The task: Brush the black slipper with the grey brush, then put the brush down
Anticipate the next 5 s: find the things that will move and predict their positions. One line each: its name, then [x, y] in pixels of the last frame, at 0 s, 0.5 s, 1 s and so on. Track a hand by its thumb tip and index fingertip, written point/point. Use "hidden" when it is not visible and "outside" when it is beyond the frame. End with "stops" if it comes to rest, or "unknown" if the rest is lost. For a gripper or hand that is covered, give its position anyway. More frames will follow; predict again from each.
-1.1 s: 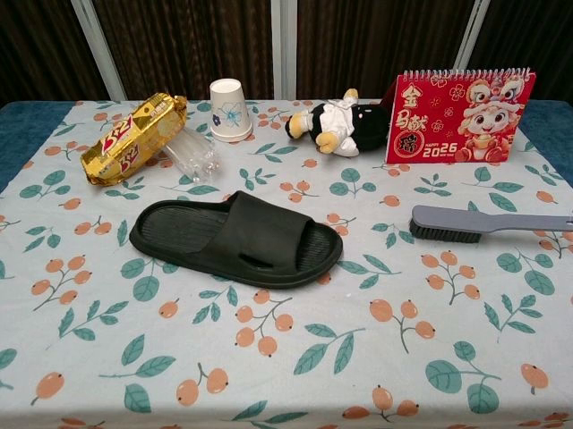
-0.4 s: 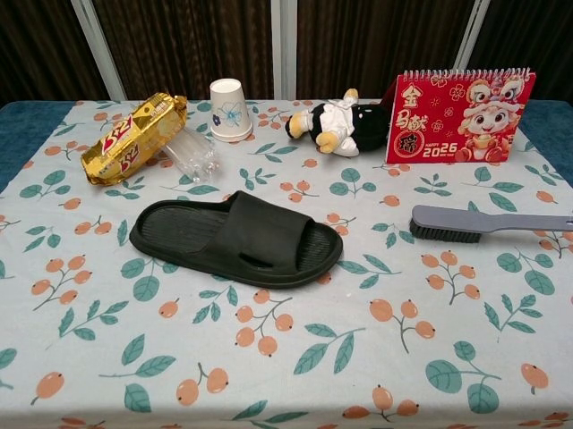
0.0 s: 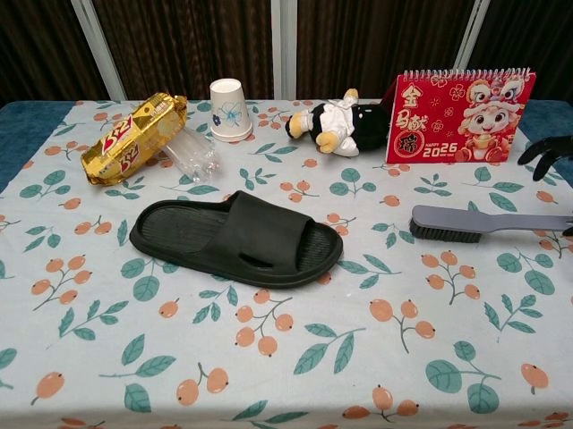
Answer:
grey brush: [488, 223] [488, 223] [488, 224] [486, 224] [480, 215] [470, 180] [455, 134] [428, 114] [405, 129] [378, 165] [340, 192]
left robot hand: outside outside outside outside outside outside outside [129, 229]/[210, 145] [157, 246]/[239, 191] [165, 244]/[234, 202] [175, 243]/[238, 203]
right robot hand: [563, 233]/[518, 163] [540, 251]/[517, 214] [532, 260]/[507, 224] [520, 266]/[504, 235] [499, 248]/[499, 233] [478, 197]/[491, 203] [464, 152]/[481, 161] [437, 131]/[457, 140] [418, 144]/[438, 155] [394, 176]/[413, 186] [358, 199]/[375, 208]

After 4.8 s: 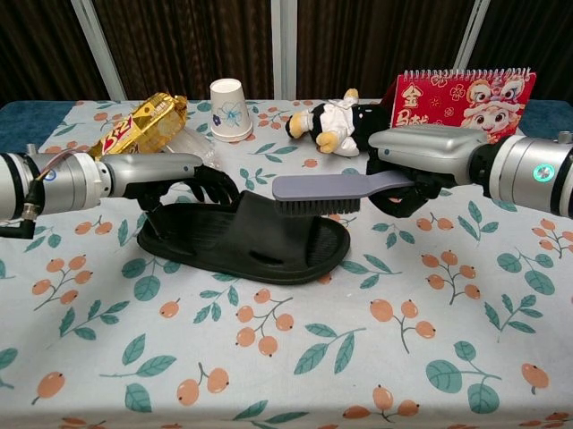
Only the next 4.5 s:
grey brush: [351, 190] [323, 193] [331, 205] [321, 207] [326, 191] [334, 217] [381, 183] [418, 185] [423, 200] [422, 194]
black slipper: [244, 238] [252, 239] [255, 239] [254, 239] [255, 239] [256, 239] [259, 236] stops
left robot hand: [169, 243]/[235, 203] [183, 244]/[241, 204] [187, 245]/[245, 204] [187, 245]/[245, 205] [188, 245]/[246, 205] [189, 245]/[246, 205] [196, 235]/[255, 174] [158, 190]/[210, 103] outside outside
right robot hand: [370, 198]/[387, 206] [341, 201]/[357, 209] [349, 216]/[365, 224] [338, 220]/[353, 227] [341, 204]/[356, 212] [353, 227]/[368, 233] [397, 198]/[415, 206] [433, 191]/[449, 199] [491, 203]/[448, 147] outside

